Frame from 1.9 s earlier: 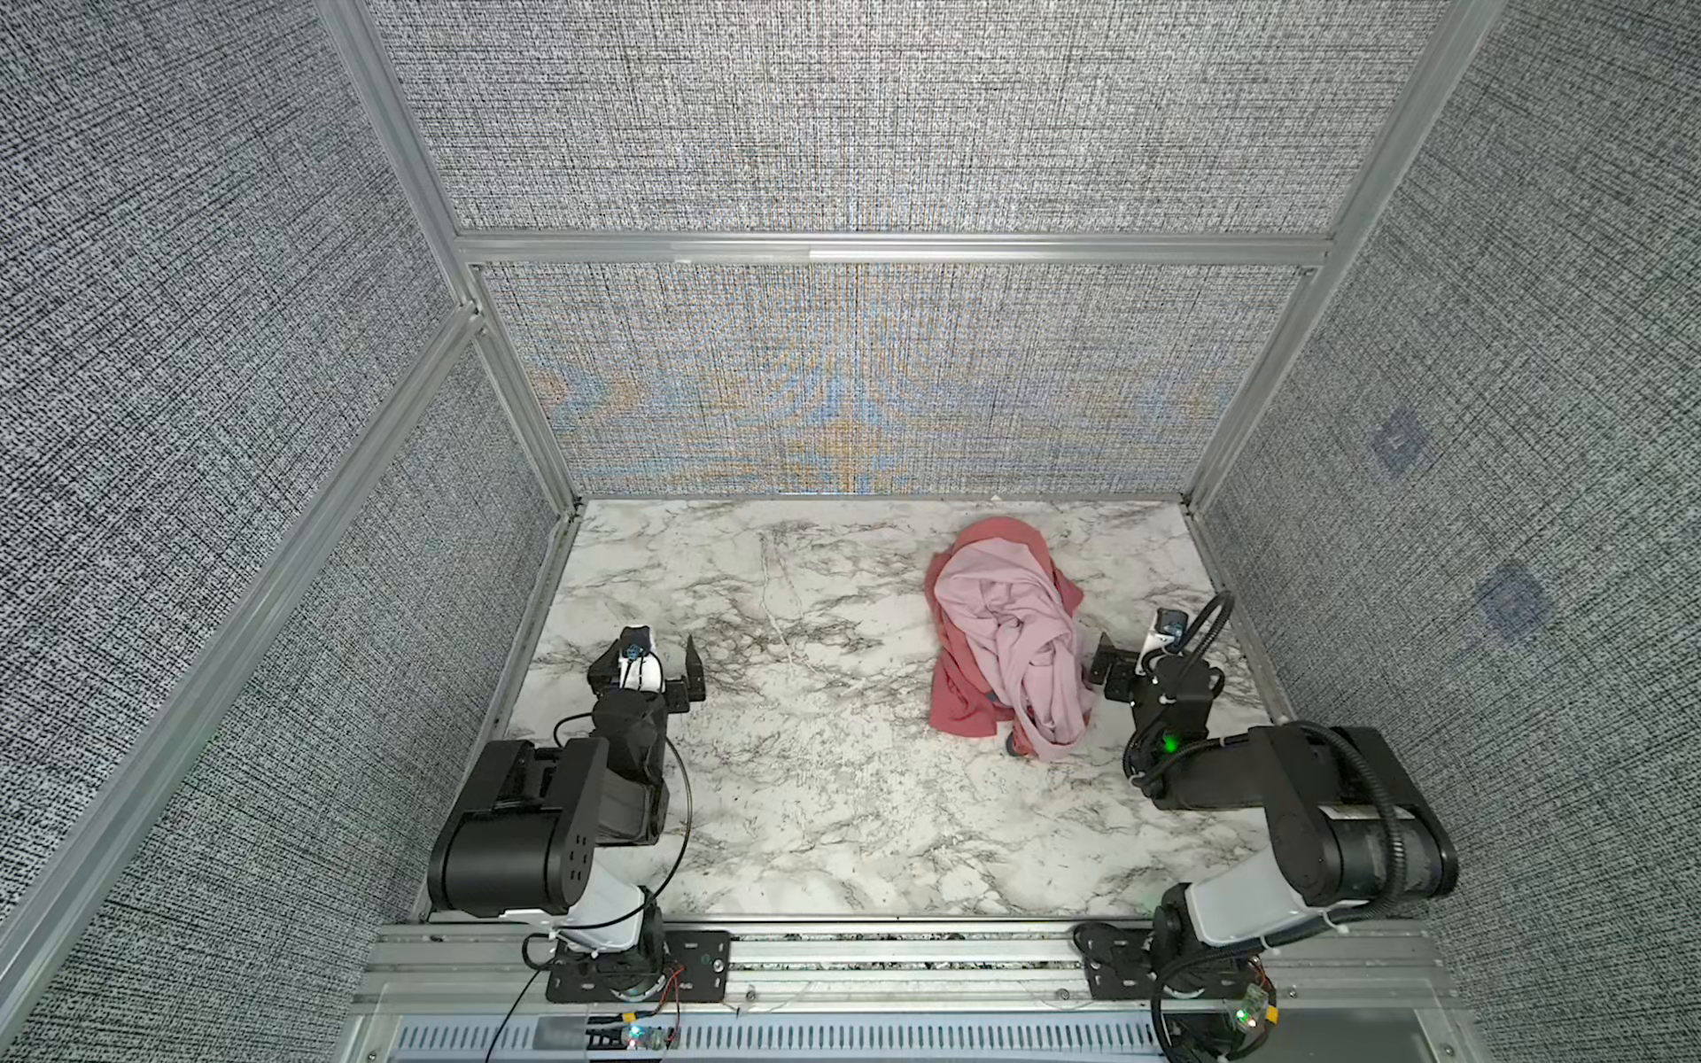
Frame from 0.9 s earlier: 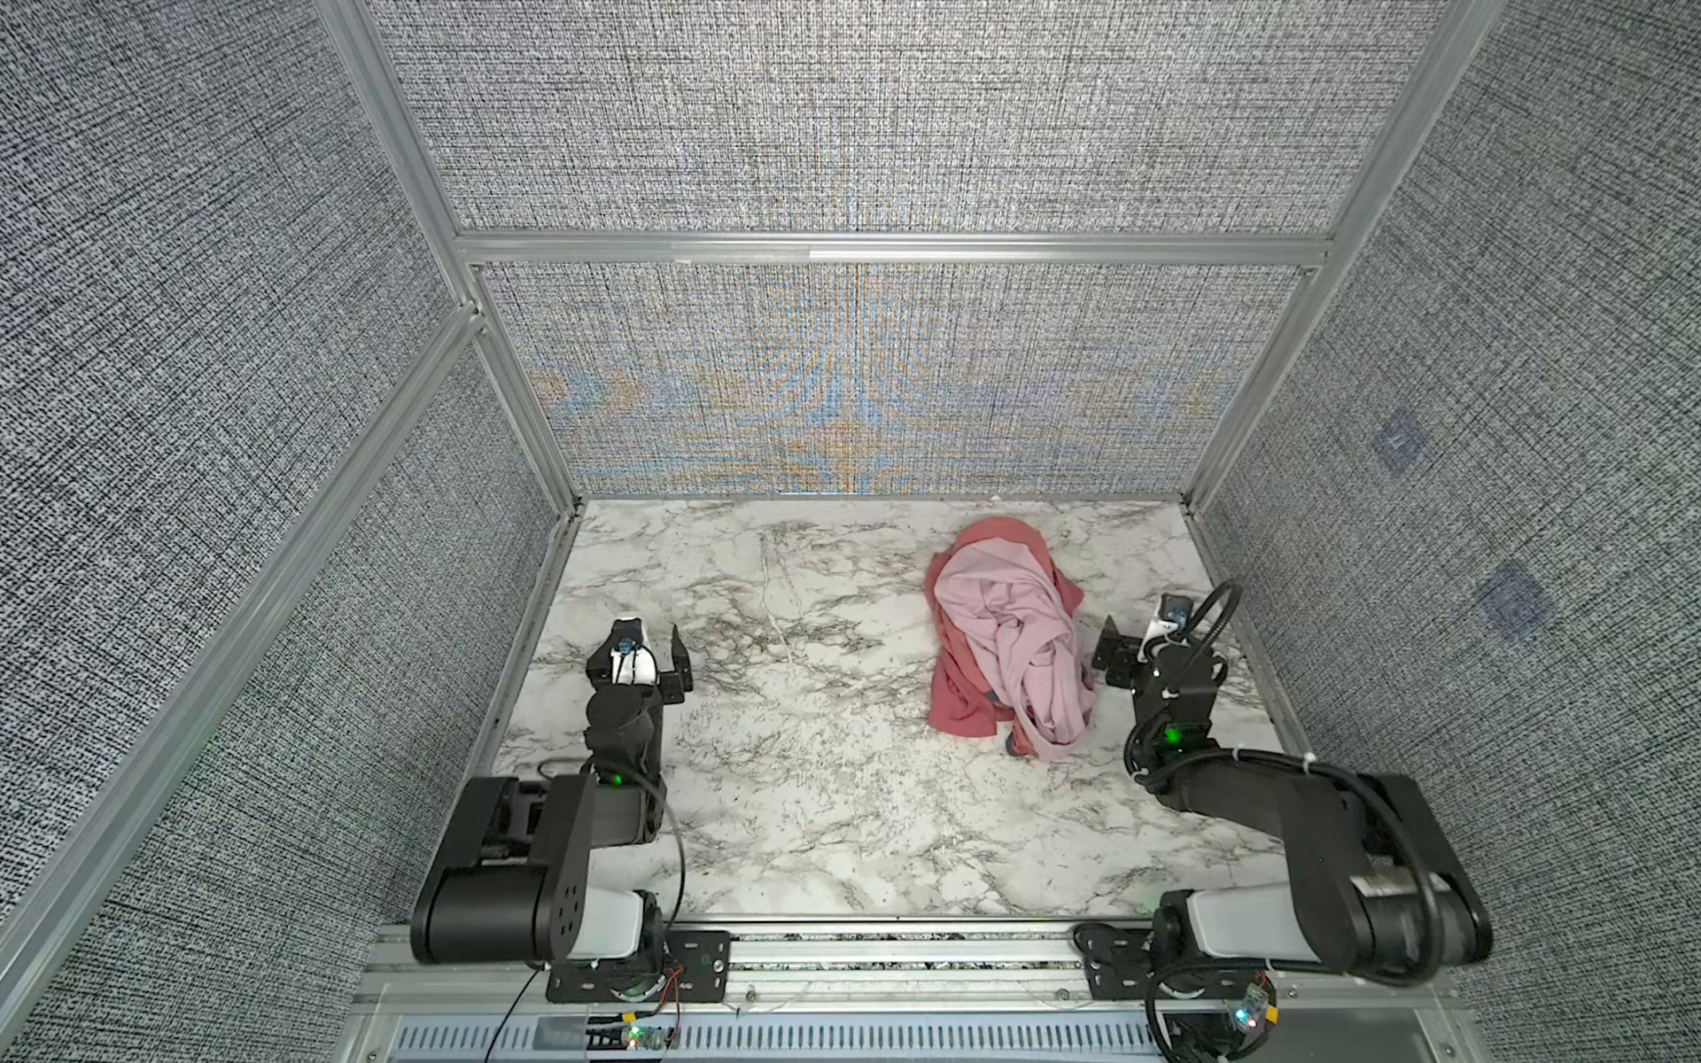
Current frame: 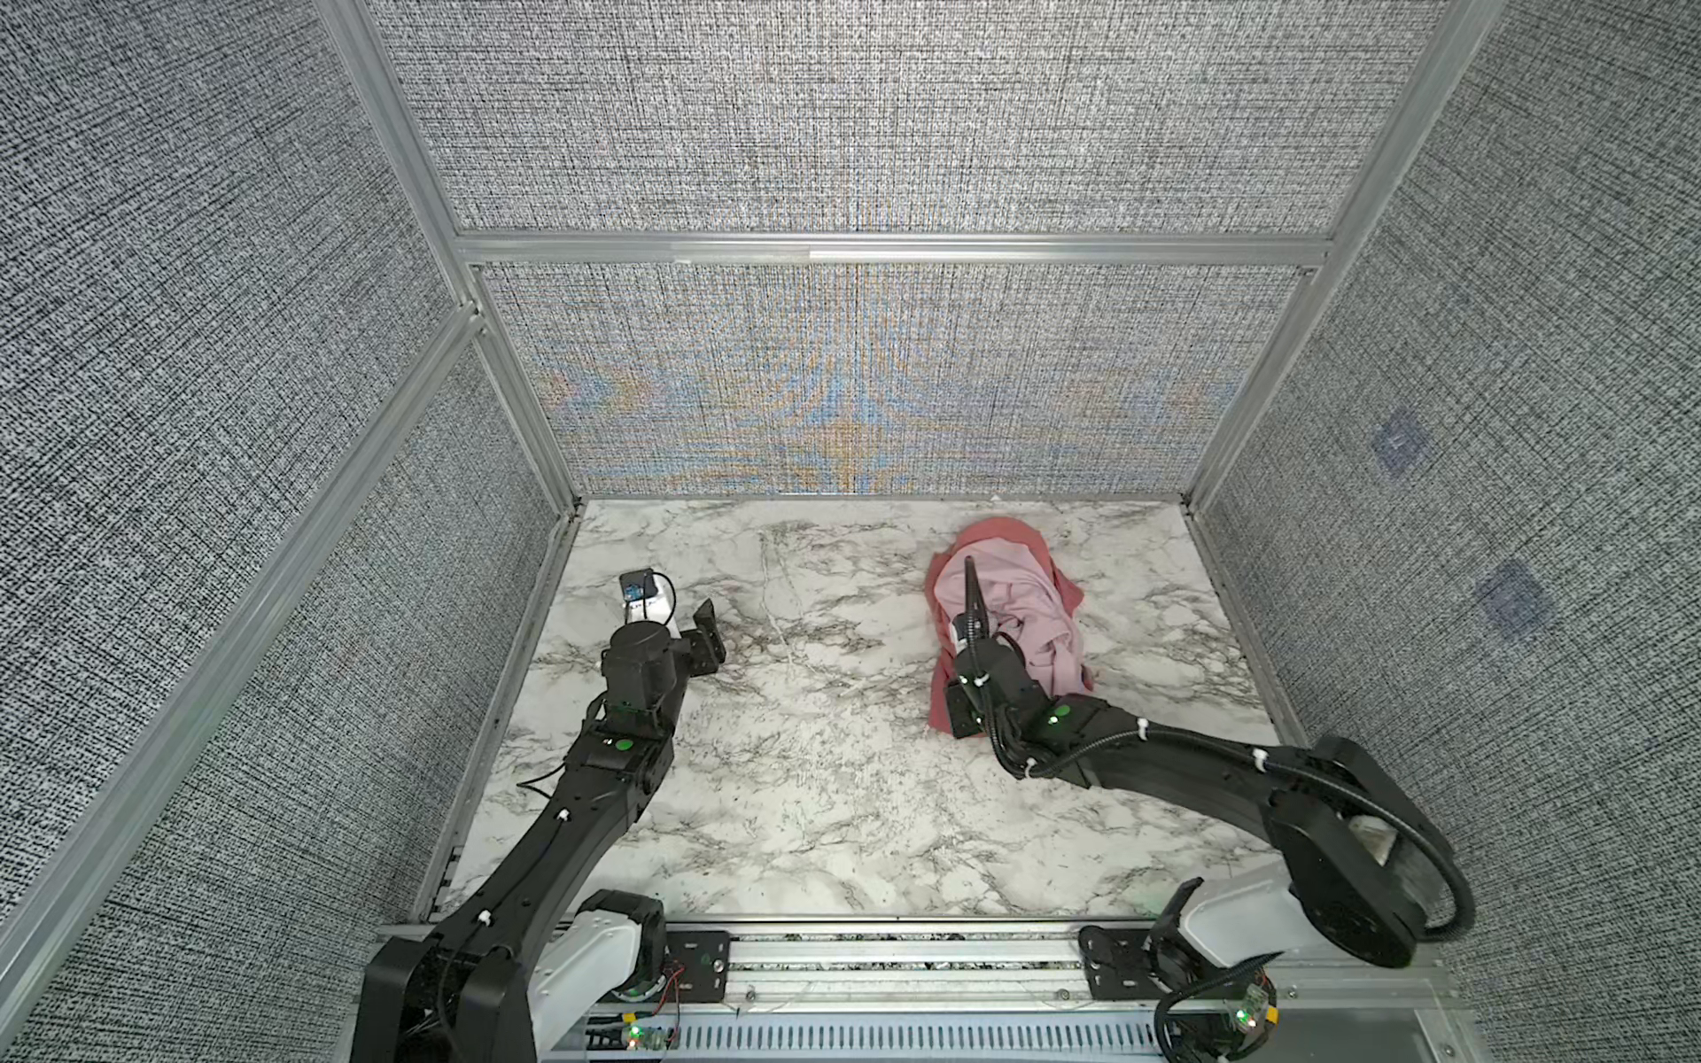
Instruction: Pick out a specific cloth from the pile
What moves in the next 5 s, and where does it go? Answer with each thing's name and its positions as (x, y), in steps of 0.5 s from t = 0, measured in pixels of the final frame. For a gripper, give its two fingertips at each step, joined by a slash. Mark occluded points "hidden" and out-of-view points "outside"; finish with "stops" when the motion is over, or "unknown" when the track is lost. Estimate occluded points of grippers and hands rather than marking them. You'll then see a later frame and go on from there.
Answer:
plain rose-red cloth: (975, 654) (975, 654) (975, 654) (994, 627) (1024, 581) (1015, 530) (979, 474) (914, 494) (845, 585) (758, 654) (741, 675)
coral garment with gray trim: (1005, 601) (1005, 601) (1005, 601) (1009, 620) (1015, 652) stops
light pink cloth: (1018, 640) (1018, 640) (1018, 640) (1041, 649) (1080, 664) (1095, 671) stops
robot's left gripper: (661, 612)/(709, 603) (660, 626)/(708, 617) (659, 624)/(707, 615) (656, 610)/(705, 600) (658, 601)/(707, 590) (652, 569)/(703, 558) (637, 547)/(693, 537) (586, 545)/(649, 530) (554, 579)/(623, 560) stops
robot's right gripper: (948, 685)/(973, 678) (929, 701)/(954, 695) (941, 699)/(942, 699) (961, 621)/(964, 620) (1051, 520)/(1054, 520) (1083, 395)/(1086, 395) (1036, 284)/(1038, 284) (930, 331)/(931, 331) (817, 427)/(818, 426) (685, 541)/(686, 541) (634, 612)/(653, 609)

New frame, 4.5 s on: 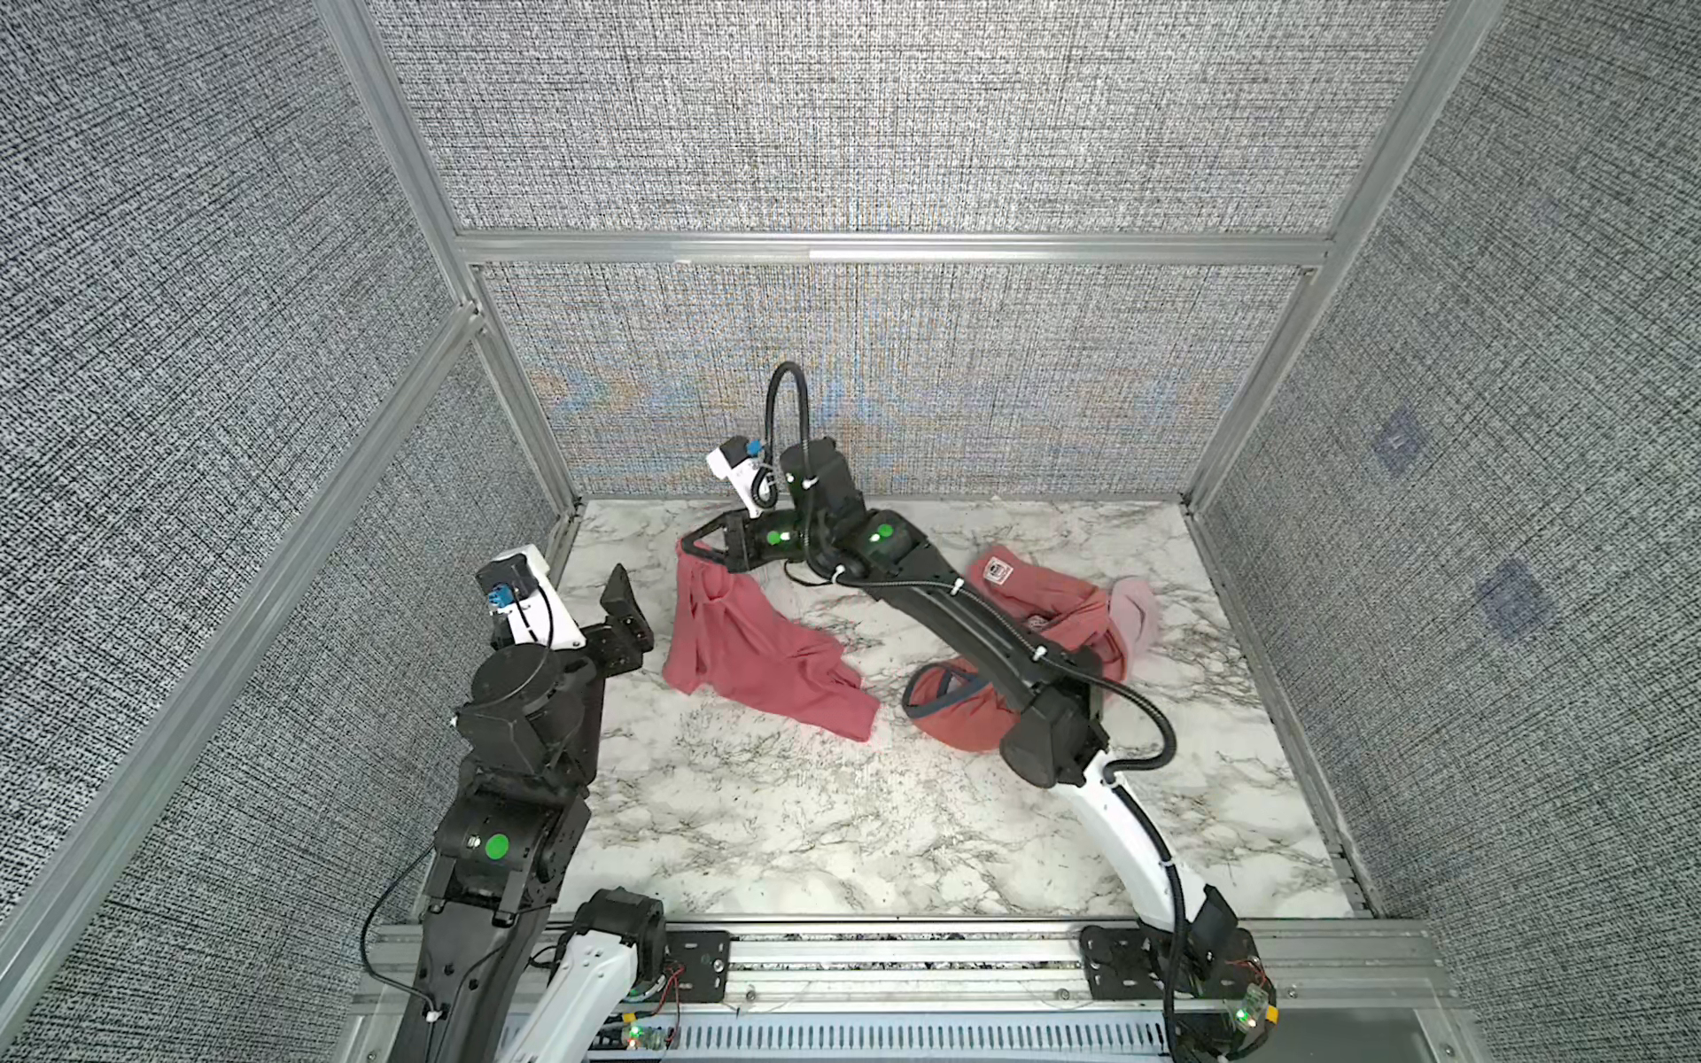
plain rose-red cloth: (757, 654) (741, 675) (736, 672) (723, 672) (723, 672) (723, 672) (723, 672) (723, 672) (723, 672) (723, 672) (749, 664)
robot's left gripper: (551, 587)/(621, 568) (558, 584)/(629, 567) (643, 593)/(697, 582) (739, 631)/(783, 629) (800, 644)/(842, 649) (820, 668)/(859, 676) (835, 695)/(871, 706) (849, 705)/(882, 717) (847, 716)/(874, 728) (863, 713)/(865, 715) (864, 620)/(867, 621)
robot's right gripper: (685, 541)/(686, 541) (634, 612)/(653, 609) (754, 599)/(775, 596) (889, 630)/(916, 620) (991, 625)/(1023, 621) (1007, 642)/(1039, 641) stops

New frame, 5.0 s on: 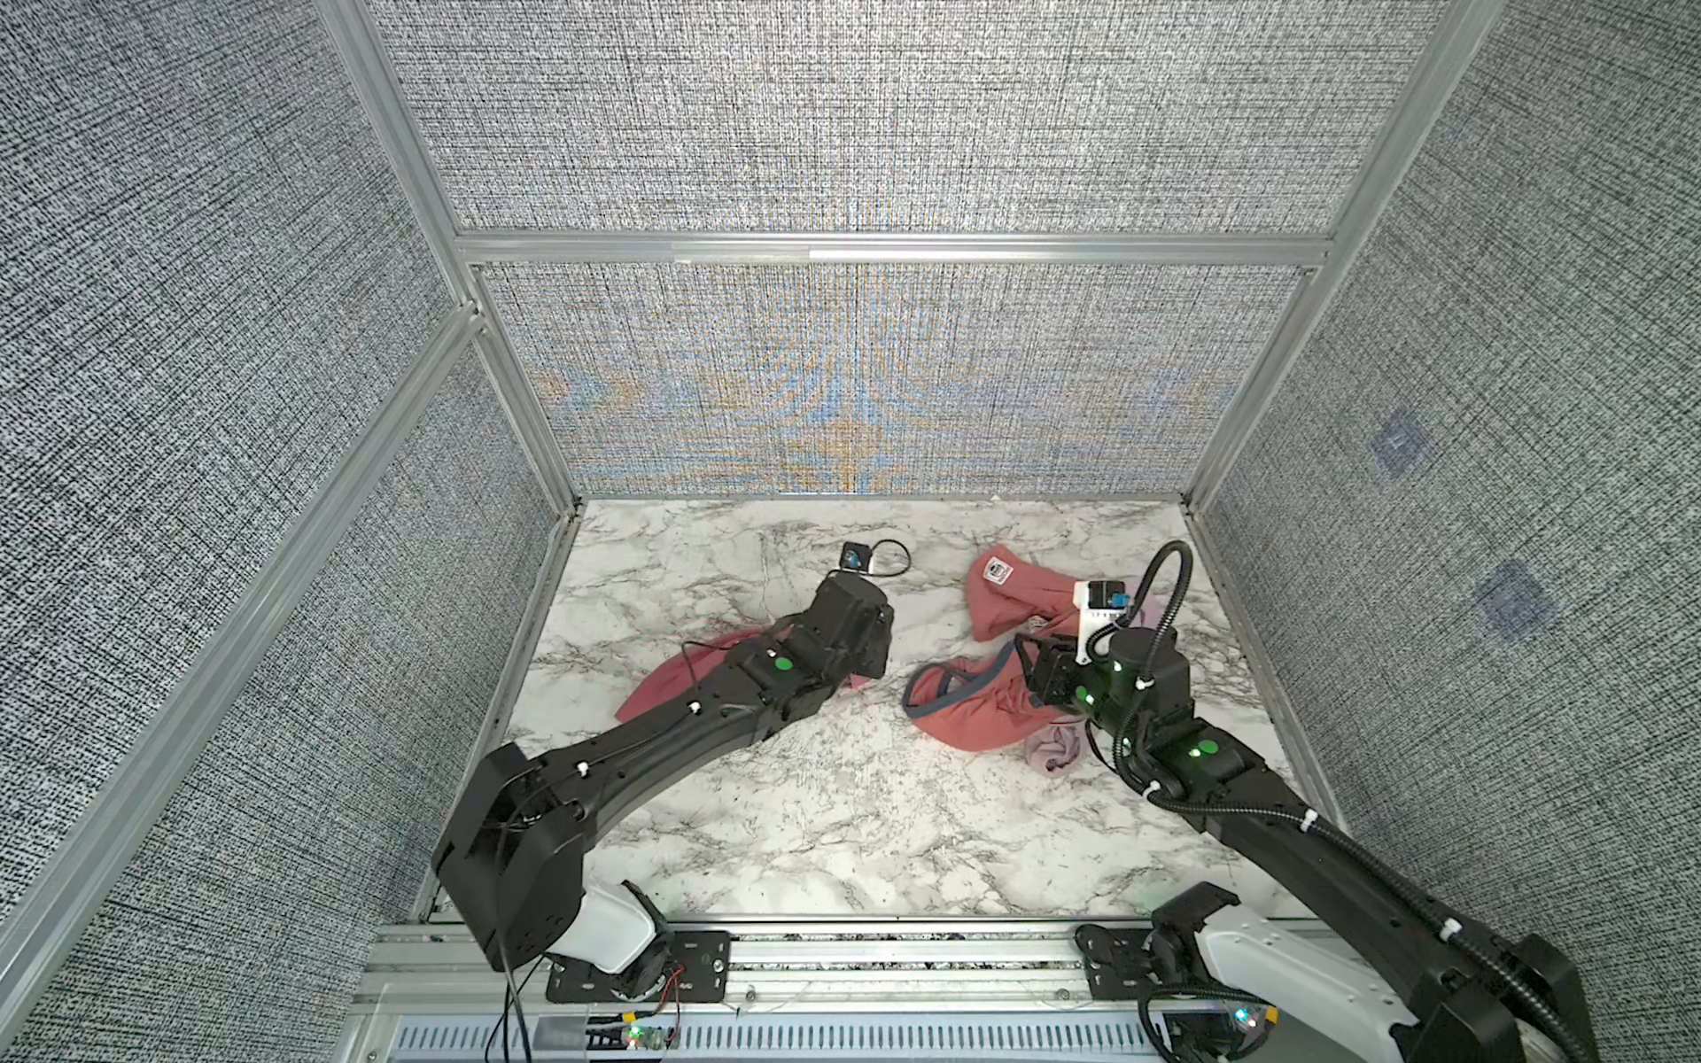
plain rose-red cloth: (749, 664) (749, 655) (725, 674) (720, 681) (720, 684) (722, 686) (723, 686) (723, 686) (723, 686) (725, 681) (757, 676)
robot's left gripper: (864, 620)/(867, 621) (733, 594)/(736, 593) (642, 685)/(644, 684) (635, 707)/(637, 706) (629, 717)/(644, 703) (641, 659)/(676, 639) (781, 627)/(818, 631) (800, 642)/(833, 652) (789, 649)/(813, 657) (807, 638)/(809, 639) (818, 592)/(820, 592)

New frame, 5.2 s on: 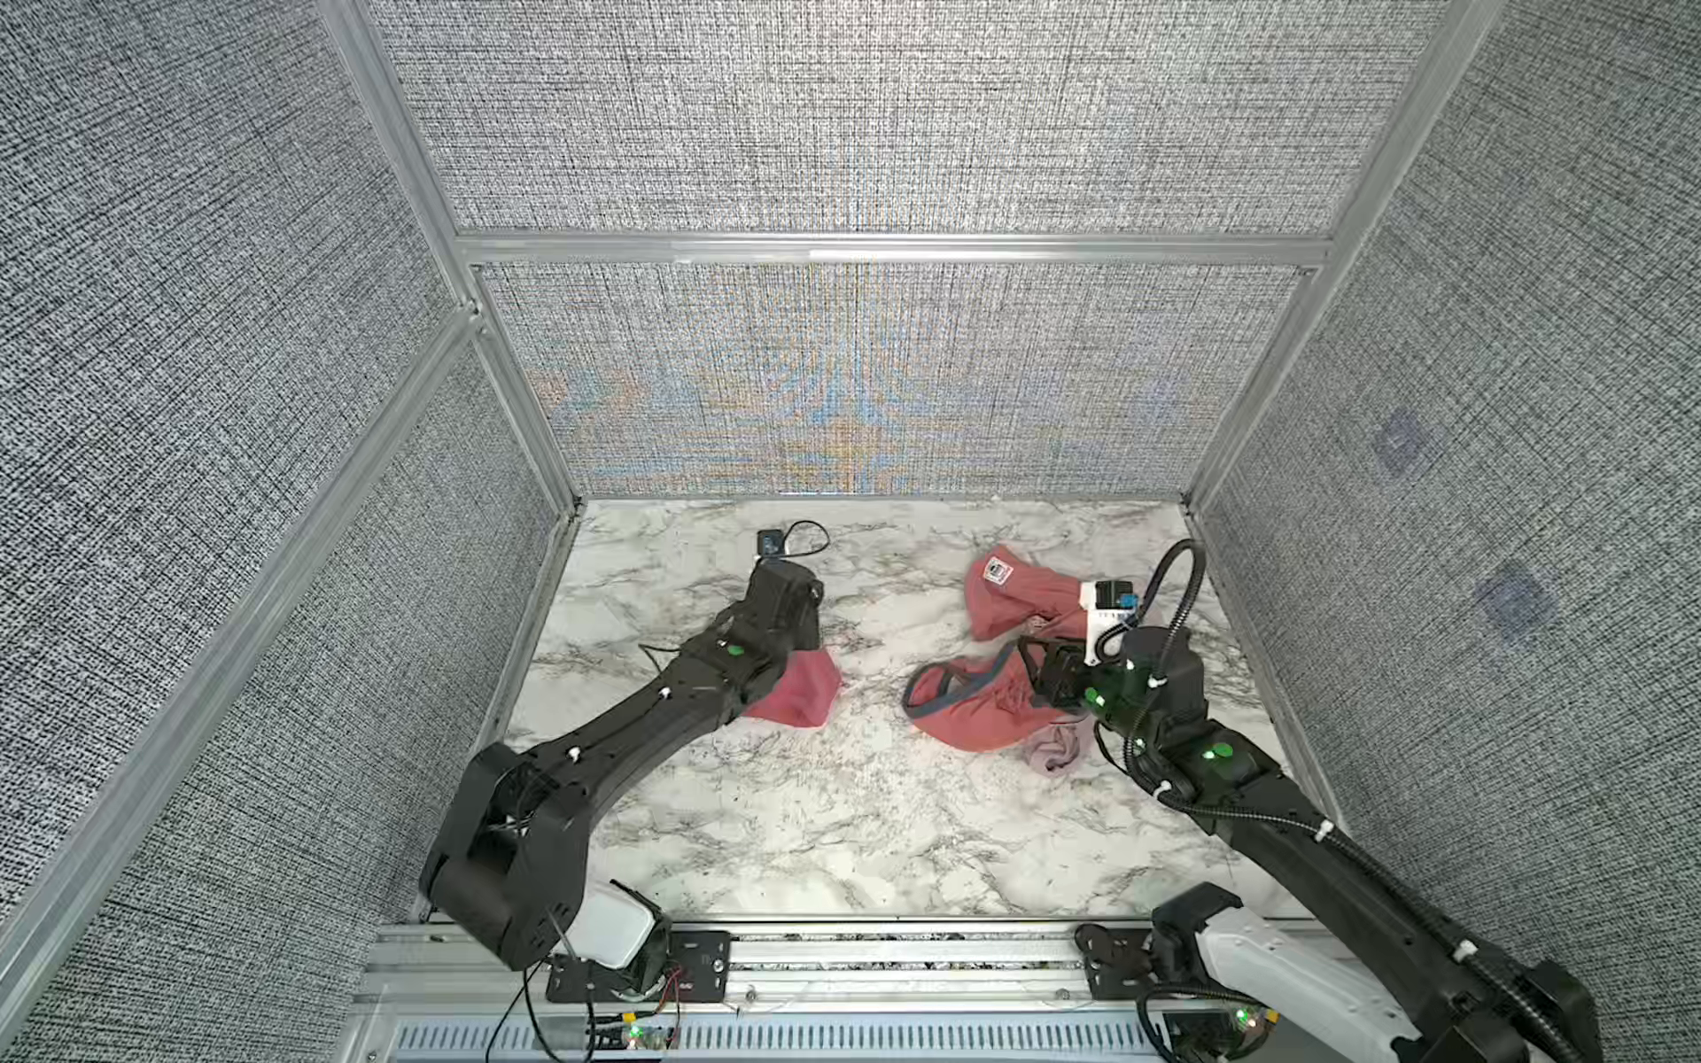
robot's left gripper: (788, 601)/(790, 601) (695, 678)/(697, 677) (699, 693)/(701, 692) (704, 677)/(708, 675) (666, 655)/(695, 640) (633, 646)/(673, 635) (633, 656)/(675, 653) (635, 663)/(677, 661) (642, 648)/(683, 647) (632, 642)/(675, 640) (622, 643)/(686, 639)
robot's right gripper: (1020, 640)/(1053, 640) (1009, 634)/(1040, 635) (1009, 637)/(1040, 638) (1008, 642)/(1040, 644) (1036, 624)/(1074, 625) (1096, 629)/(1141, 640) (1138, 660)/(1189, 678) (1131, 656)/(1185, 670) (1120, 653)/(1175, 665) (1115, 637)/(1172, 648) (1109, 638)/(1175, 650)

